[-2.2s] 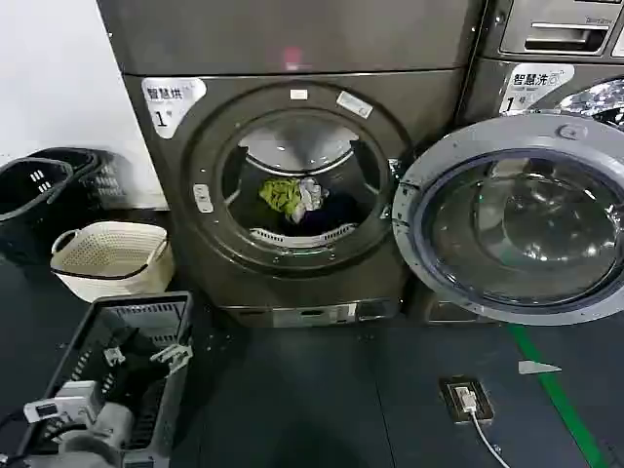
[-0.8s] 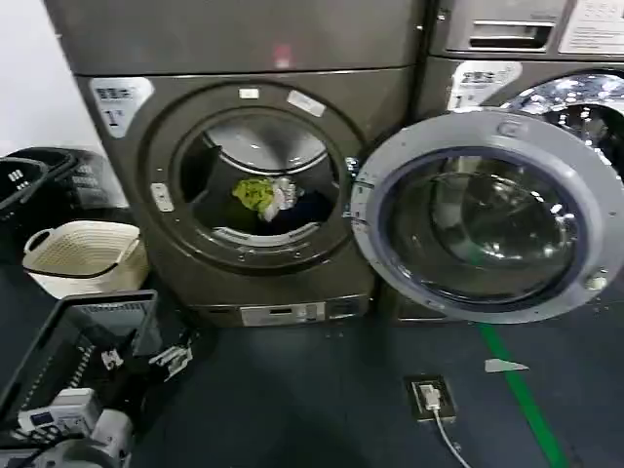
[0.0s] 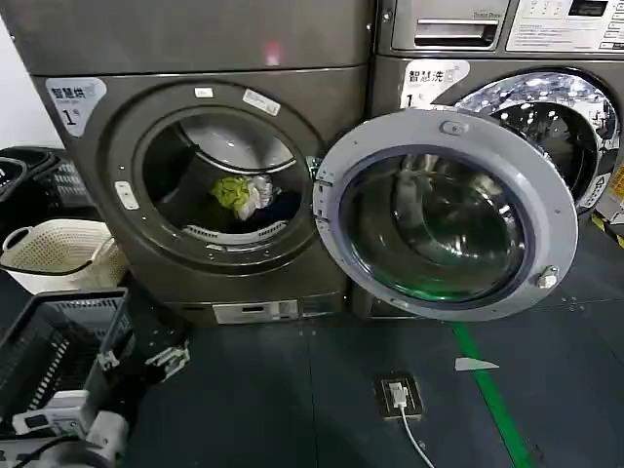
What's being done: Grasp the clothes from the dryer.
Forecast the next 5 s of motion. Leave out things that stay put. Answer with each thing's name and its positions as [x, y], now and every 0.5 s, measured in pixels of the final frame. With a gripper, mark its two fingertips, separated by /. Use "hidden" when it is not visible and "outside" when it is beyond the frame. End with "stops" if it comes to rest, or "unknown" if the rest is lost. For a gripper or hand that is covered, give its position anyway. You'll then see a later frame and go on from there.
dark navy garment: [269, 212] [270, 217] [272, 222] [273, 227] [272, 236] [269, 247] [267, 260] [266, 267] stops
robot's left gripper: [135, 326]/[178, 321] [136, 320]/[179, 316] [139, 314]/[182, 310] [136, 308]/[178, 304] [136, 306]/[179, 303] [148, 301]/[190, 300] [154, 301]/[196, 301] [156, 295]/[198, 296] [172, 251]/[209, 252] [204, 208]/[235, 208] [225, 183]/[253, 182]

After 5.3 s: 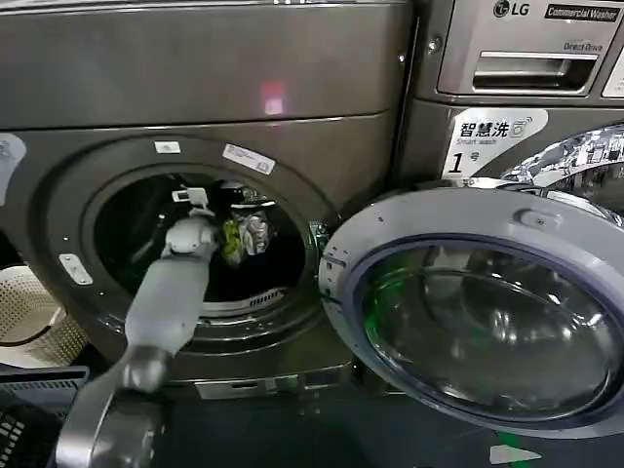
dark navy garment: [266, 267] [266, 267] [266, 267] [266, 267] [266, 267] [266, 267] [266, 269] [266, 270] [274, 267] [269, 257] [260, 241]
robot's left gripper: [227, 176]/[254, 176] [241, 183]/[265, 186] [269, 210]/[286, 226] [261, 245]/[266, 268] [254, 256]/[255, 280] [257, 271]/[257, 295] [257, 290]/[257, 301] [256, 301]/[256, 301] [273, 288]/[273, 288] [289, 228]/[289, 228] [272, 180]/[272, 180]

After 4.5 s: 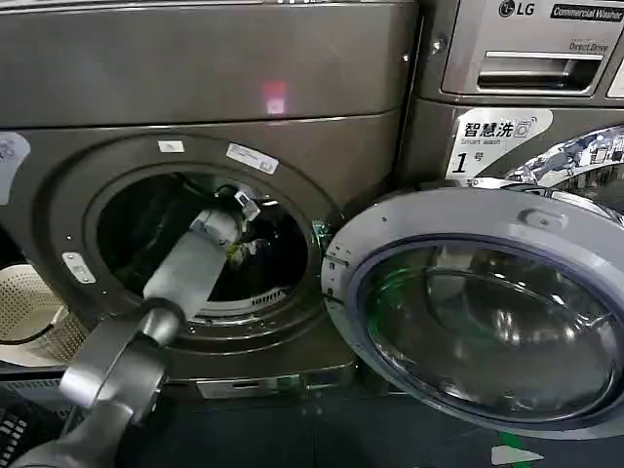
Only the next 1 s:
dark navy garment: [269, 257] [260, 241] [246, 225]
robot's left gripper: [289, 228]/[289, 228] [272, 180]/[272, 180] [232, 169]/[232, 169]

